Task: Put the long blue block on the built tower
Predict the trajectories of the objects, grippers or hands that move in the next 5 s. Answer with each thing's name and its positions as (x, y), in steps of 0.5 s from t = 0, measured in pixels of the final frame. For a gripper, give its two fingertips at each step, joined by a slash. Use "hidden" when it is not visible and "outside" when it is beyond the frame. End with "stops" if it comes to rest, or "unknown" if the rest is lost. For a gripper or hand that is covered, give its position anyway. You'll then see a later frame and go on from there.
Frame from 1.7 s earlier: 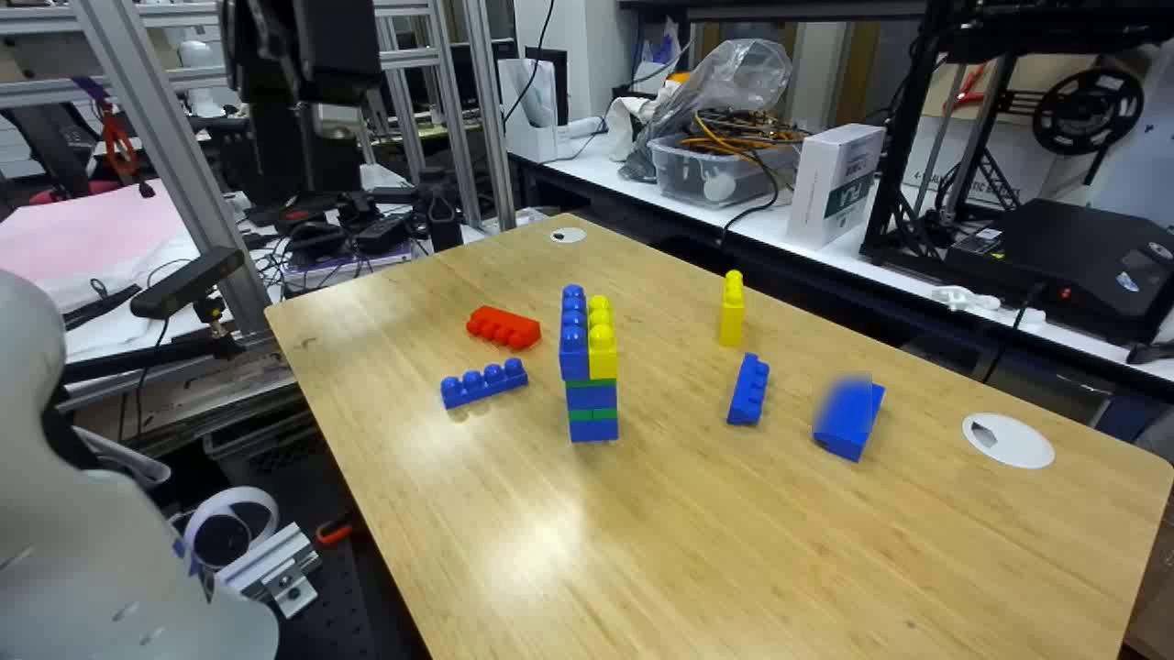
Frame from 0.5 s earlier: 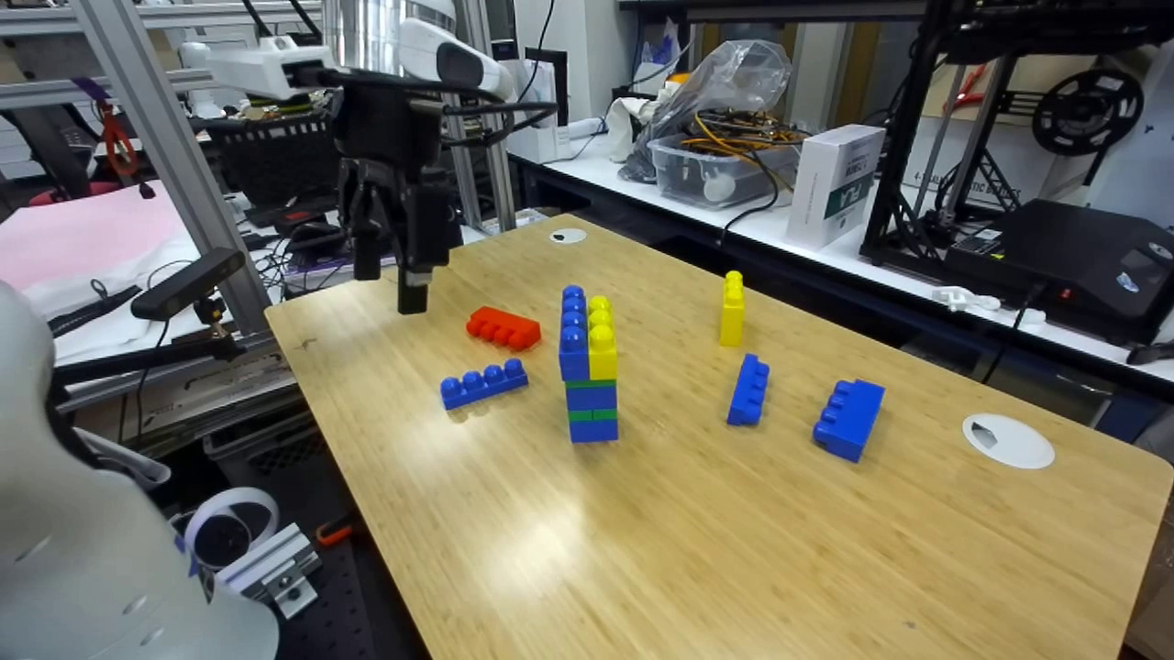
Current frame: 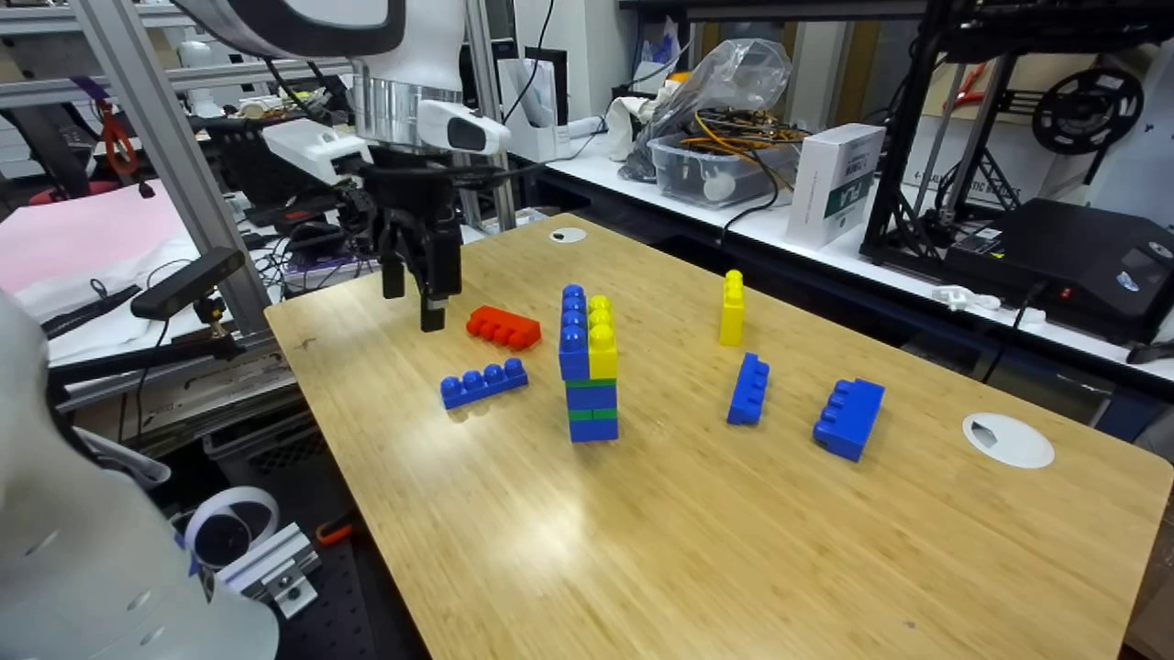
gripper: (435, 327)/(397, 298) (431, 334)/(397, 302) (444, 354)/(419, 320) (449, 371)/(429, 335) (449, 370)/(429, 334) (451, 373)/(433, 336) (453, 394)/(440, 357) (444, 405)/(434, 369) (445, 406)/(438, 371) (438, 408)/(428, 375) (436, 410)/(425, 379)

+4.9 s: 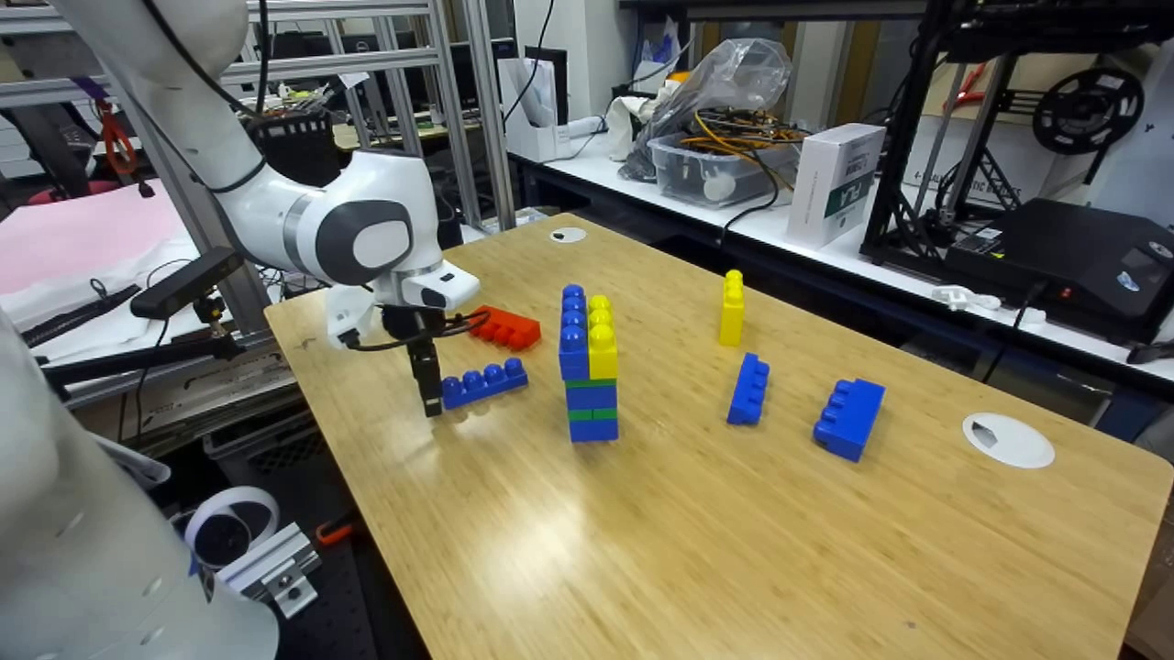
long blue block: (484, 383) (484, 383) (484, 383) (480, 370) (462, 321) (453, 271) (474, 248) (496, 232) (515, 244) (526, 260) (551, 280)
gripper: (435, 410)/(424, 379) (448, 411)/(437, 379) (452, 408)/(446, 388) (452, 399)/(447, 386) (428, 352)/(422, 342) (411, 288)/(405, 281) (431, 258)/(426, 249) (449, 260)/(446, 249) (467, 271)/(466, 258) (478, 287)/(478, 273) (505, 305)/(505, 290)

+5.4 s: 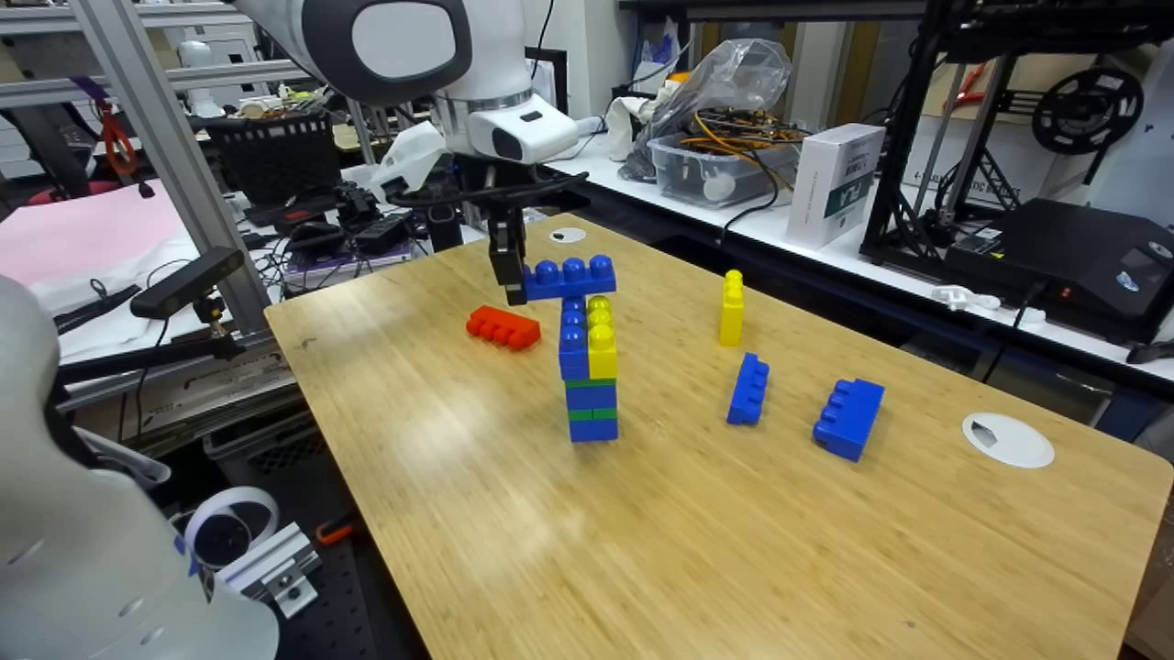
long blue block: (565, 279) (576, 290) (578, 288) (565, 277) (552, 265) (539, 255) (541, 256) (541, 259) (541, 263) (545, 271) (555, 283)
gripper: (520, 302)/(520, 286) (530, 312)/(531, 296) (531, 317)/(532, 302) (534, 314)/(534, 299) (521, 306)/(523, 292) (493, 290)/(495, 278) (485, 288)/(488, 273) (493, 290)/(496, 273) (490, 282)/(493, 266) (497, 294)/(502, 278) (509, 302)/(515, 286)

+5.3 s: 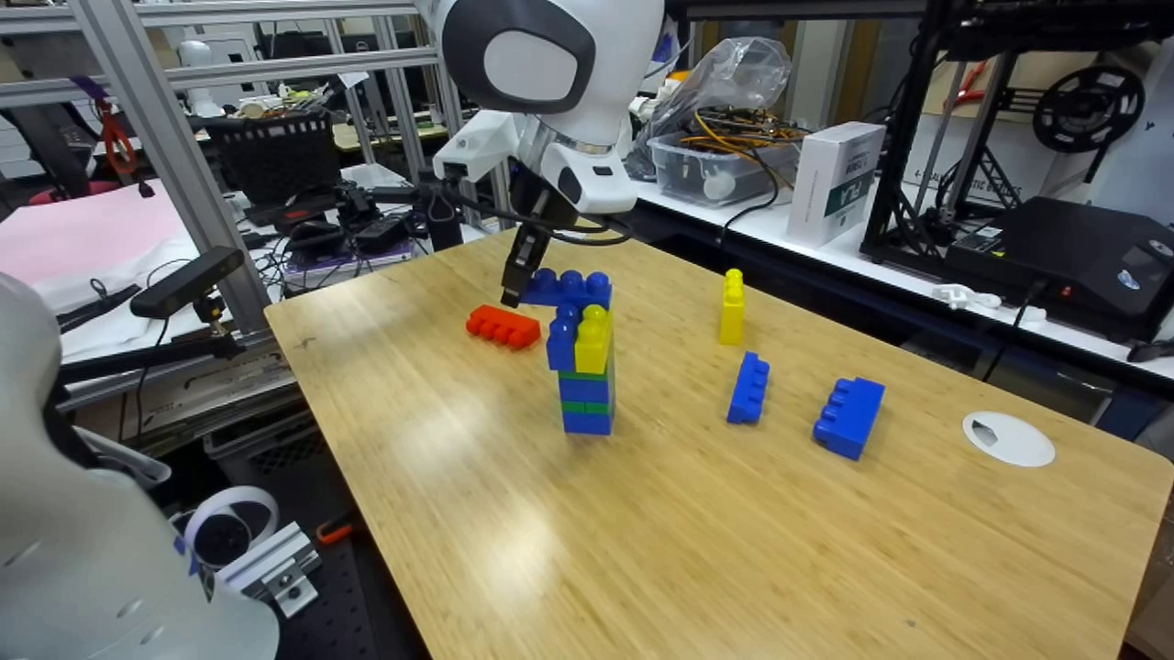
gripper: (512, 306)/(518, 291) (516, 303)/(523, 289) (515, 304)/(522, 290) (508, 307)/(515, 293) (502, 317)/(512, 296) (494, 317)/(510, 284) (470, 275)/(483, 246) (488, 232)/(490, 209) (563, 249)/(553, 221) (576, 274)/(571, 258) (574, 270)/(574, 269)

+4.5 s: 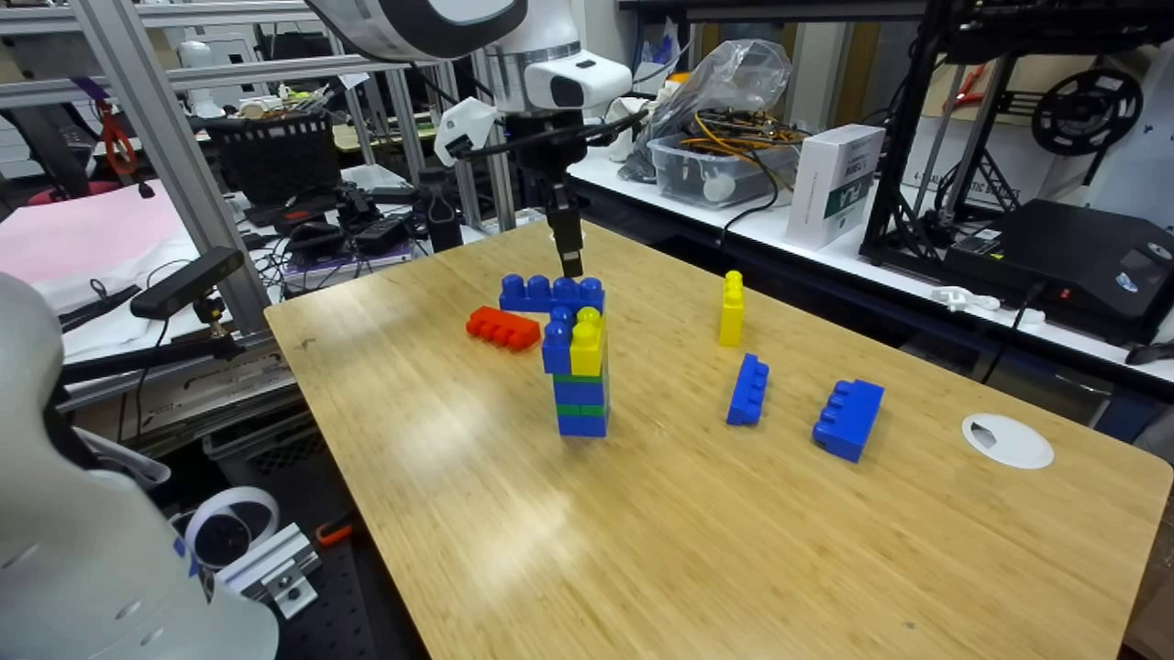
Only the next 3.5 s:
gripper: (576, 273)/(570, 257) (574, 270)/(574, 269) (571, 280)/(571, 279) (572, 280)/(572, 280) (542, 263)/(542, 263) (462, 225)/(462, 225) (443, 238)/(443, 238) (448, 272)/(423, 262)

